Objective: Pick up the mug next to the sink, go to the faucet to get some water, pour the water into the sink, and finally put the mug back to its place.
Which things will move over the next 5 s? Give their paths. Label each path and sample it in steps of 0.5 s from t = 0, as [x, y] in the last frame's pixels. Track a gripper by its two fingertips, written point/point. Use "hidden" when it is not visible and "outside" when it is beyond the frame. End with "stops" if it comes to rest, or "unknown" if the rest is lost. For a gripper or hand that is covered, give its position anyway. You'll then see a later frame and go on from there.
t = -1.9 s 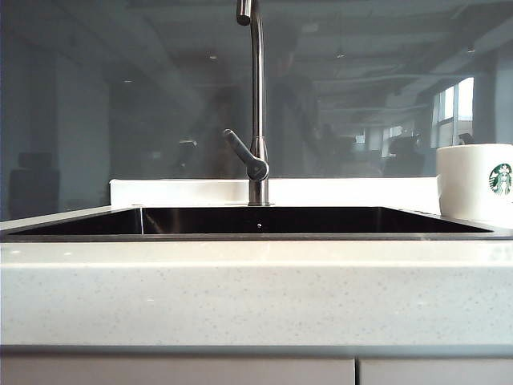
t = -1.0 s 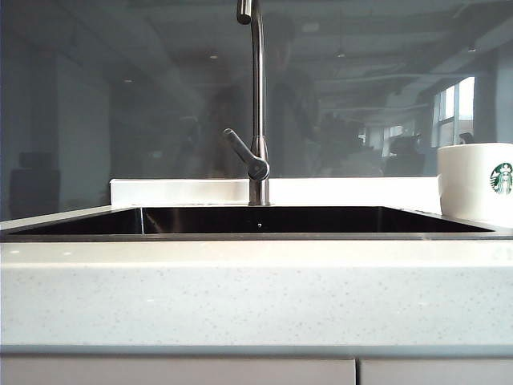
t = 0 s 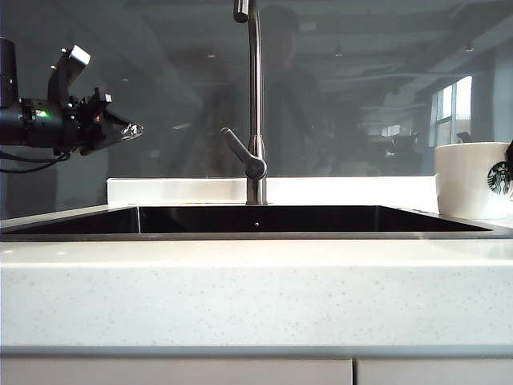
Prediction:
white Starbucks mug: [477, 181] [464, 176] [442, 166] [429, 142] [369, 101] [297, 76] [277, 64] [264, 52] stops
robot's left gripper: [140, 133]/[144, 131] [138, 133]/[141, 131] [162, 149]/[165, 147] [196, 157]/[199, 156] [203, 153]/[209, 149] [232, 141]/[238, 136] [238, 136]/[243, 131] [243, 132]/[247, 126] [247, 123]/[249, 117] [250, 125]/[252, 120] [231, 128]/[233, 123]
robot's right gripper: [509, 177]/outside [498, 182]/[505, 182] [485, 162]/[487, 162] [473, 153]/[476, 153] [401, 109]/[403, 109] [330, 83]/[332, 84] [318, 74]/[320, 75] [298, 63]/[300, 64] stops

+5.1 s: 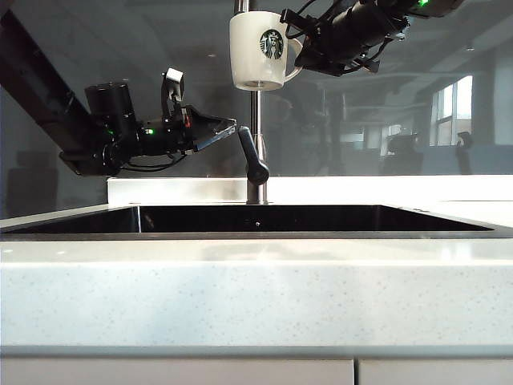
white Starbucks mug: [261, 51] [261, 52] [262, 53] [263, 56] [268, 71] [297, 97] [334, 126] [343, 129] [351, 123] [349, 119] [360, 131]
robot's left gripper: [233, 128]/[234, 123] [242, 125]/[242, 124] [245, 133]/[246, 132] [240, 137]/[241, 137] [229, 136]/[230, 135] [214, 138]/[215, 137] stops
robot's right gripper: [298, 63]/[300, 64] [298, 63]/[300, 64] [299, 64]/[300, 65] [300, 64]/[302, 65] [306, 80]/[308, 80] [329, 86]/[331, 86] [339, 93]/[340, 91] [326, 90]/[326, 88] [329, 84]/[329, 82] [327, 77]/[327, 75] [372, 102]/[374, 101]

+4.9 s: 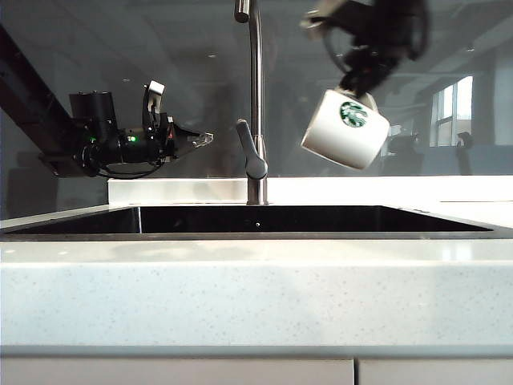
white Starbucks mug: [346, 129] [451, 145] [488, 161] [483, 171] [483, 175] [484, 180] stops
robot's left gripper: [212, 138]/[213, 137] [212, 138]/[213, 137] [213, 138]/[213, 137] [213, 138]/[213, 137] [213, 138]/[213, 137] [213, 138]/[213, 137] [213, 138]/[213, 137] [213, 138]/[213, 137] [195, 117]/[195, 116] [158, 75]/[159, 74] [113, 46]/[115, 45]
robot's right gripper: [360, 97]/[362, 96] outside outside outside outside outside outside outside outside outside outside

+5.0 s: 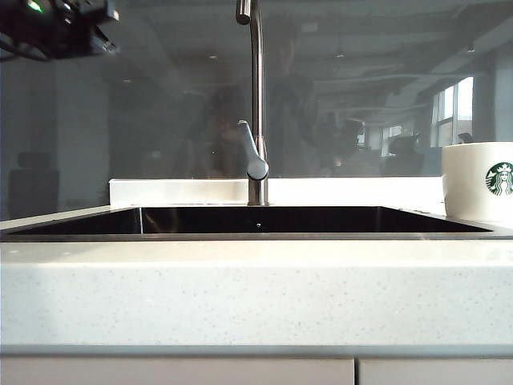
robot's left gripper: [116, 47]/[119, 47] [22, 21]/[25, 21] outside outside outside outside outside stops
robot's right gripper: outside outside [511, 86]/[511, 86] [511, 86]/[511, 86] [511, 86]/[511, 86] [511, 88]/[511, 88] [511, 88]/[511, 89] [511, 88]/[511, 89] [511, 88]/[511, 89] outside outside

